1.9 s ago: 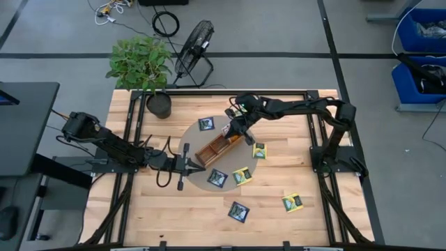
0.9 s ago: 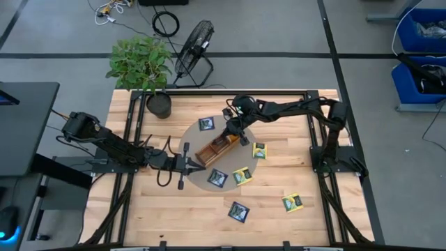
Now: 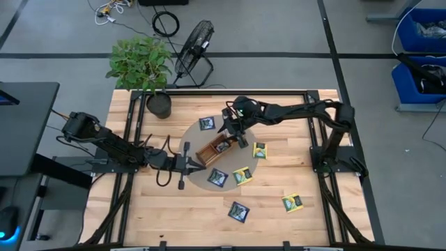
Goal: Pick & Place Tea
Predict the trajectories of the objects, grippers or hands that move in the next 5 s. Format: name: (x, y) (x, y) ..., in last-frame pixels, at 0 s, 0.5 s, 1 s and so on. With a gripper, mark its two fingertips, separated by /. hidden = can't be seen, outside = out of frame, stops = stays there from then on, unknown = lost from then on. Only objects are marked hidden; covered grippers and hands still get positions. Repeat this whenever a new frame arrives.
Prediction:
dark blue tea bag: (217, 178) (217, 178) (217, 178) (217, 178) (217, 178) (218, 178) (218, 177) (219, 177) (221, 186) stops
robot's left gripper: (207, 168)/(206, 168) (208, 167)/(208, 167) (208, 167)/(208, 168) (215, 172)/(215, 173) (218, 181)/(216, 187) (218, 179)/(216, 186) (218, 179)/(216, 184) (219, 183)/(219, 183) (219, 193)/(219, 193) (221, 194)/(221, 194) (217, 193)/(217, 194)
robot's right gripper: (222, 141)/(218, 133) (230, 155)/(225, 149) (245, 163)/(241, 158) (256, 162)/(253, 157) (258, 164)/(255, 159) (257, 164)/(255, 159) (257, 164)/(255, 159) (258, 164)/(255, 159) (258, 166)/(256, 161) (254, 171)/(251, 166) (250, 175)/(247, 170)

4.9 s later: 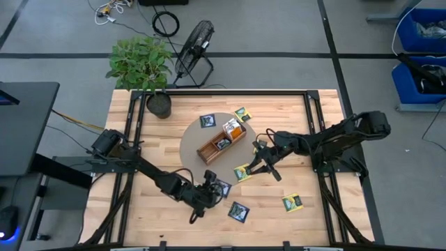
robot's right gripper: (250, 175)/(248, 170) (250, 174)/(247, 170) (250, 175)/(247, 170) (251, 175)/(248, 170) (246, 173)/(243, 168) (232, 184)/(228, 176) (229, 182)/(226, 174) (227, 183)/(225, 175) (225, 188)/(223, 181) (226, 185)/(226, 184) (228, 186)/(228, 186)

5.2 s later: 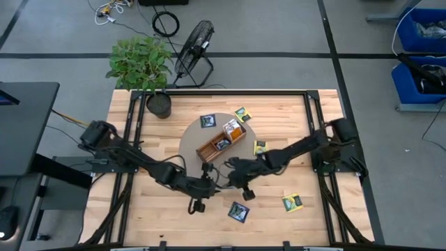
dark blue tea bag: (227, 185) (231, 178) (229, 175) (228, 170) (228, 169) (230, 168) (232, 165) (232, 163) stops
robot's left gripper: (221, 187)/(221, 190) (218, 179)/(218, 182) (222, 174)/(222, 181) (224, 167)/(224, 174) (225, 168)/(225, 169) (223, 166)/(223, 167) (228, 164)/(228, 164) (229, 162)/(229, 162) (230, 161)/(230, 161) (231, 161)/(231, 162) (229, 163)/(229, 171)
robot's right gripper: (228, 186)/(228, 186) (236, 177)/(236, 177) (233, 175)/(233, 175) (232, 170)/(232, 170) (232, 169)/(232, 168) (234, 172)/(232, 161) (235, 170)/(233, 160) (235, 164)/(234, 156) (235, 163)/(234, 158) (236, 160)/(236, 160) (237, 158)/(237, 158)

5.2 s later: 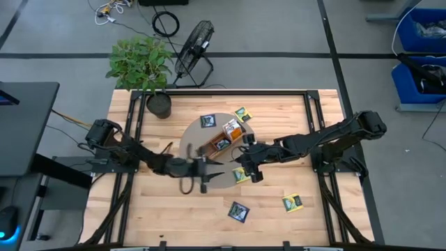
dark blue tea bag: (234, 161) (230, 149) (226, 146) (223, 144) stops
robot's left gripper: (224, 164)/(224, 172) (212, 171)/(212, 179) (202, 166)/(203, 174) (191, 157)/(192, 165) (181, 154)/(182, 162) (181, 154)/(182, 162) (182, 154)/(183, 163) (183, 156)/(184, 164) (185, 160)/(186, 168) (199, 173)/(198, 181) (203, 178)/(203, 187)
robot's right gripper: (236, 160)/(236, 159) (231, 153)/(231, 153) (228, 146)/(228, 146) (225, 144)/(225, 144) (226, 145)/(226, 145) (228, 147)/(225, 142) (228, 158)/(224, 148) (237, 182)/(232, 172) (243, 199)/(237, 189) (240, 206)/(235, 196) (237, 208)/(232, 198)

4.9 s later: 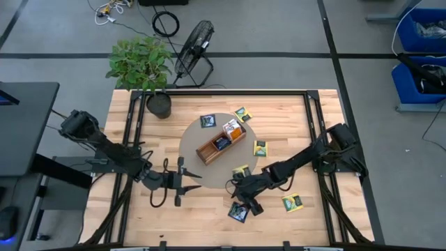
dark blue tea bag: (238, 212) (238, 210) (237, 209) (237, 208) (239, 204) hidden hidden hidden (224, 183) (224, 182) (225, 175)
robot's left gripper: (202, 178)/(202, 186) (203, 179)/(203, 187) (203, 179)/(203, 187) (203, 179)/(203, 187) (203, 179)/(203, 187) (209, 182)/(208, 189) (219, 186)/(219, 193) (221, 183)/(221, 190) (223, 179)/(224, 186) (224, 181)/(224, 182) (223, 179)/(223, 179)
robot's right gripper: (237, 208)/(232, 198) (237, 207)/(233, 197) (236, 205)/(232, 197) (235, 203)/(234, 202) (234, 201)/(234, 201) (233, 194)/(233, 194) (231, 188)/(231, 188) (229, 182)/(229, 182) (228, 180)/(228, 180) (227, 180)/(227, 180) (232, 185)/(230, 179)

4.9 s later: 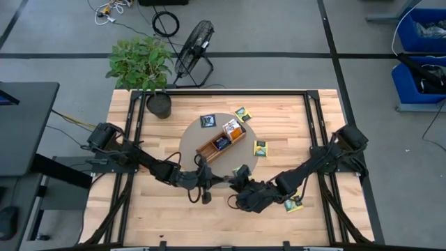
dark blue tea bag: (225, 179) (223, 160) (221, 140) (222, 138) (223, 136) hidden hidden hidden hidden hidden hidden
robot's left gripper: (224, 180)/(224, 180) (217, 158)/(217, 158) (216, 139)/(216, 139) (218, 137)/(218, 137) (217, 138)/(217, 138) (215, 142)/(215, 142) (220, 141)/(220, 141) (220, 142)/(221, 142) (222, 140)/(225, 146) (232, 138)/(234, 146) (245, 144)/(245, 152)
robot's right gripper: (230, 185)/(228, 181) (236, 190)/(234, 181) (240, 187)/(239, 178) (241, 185)/(241, 177) stops

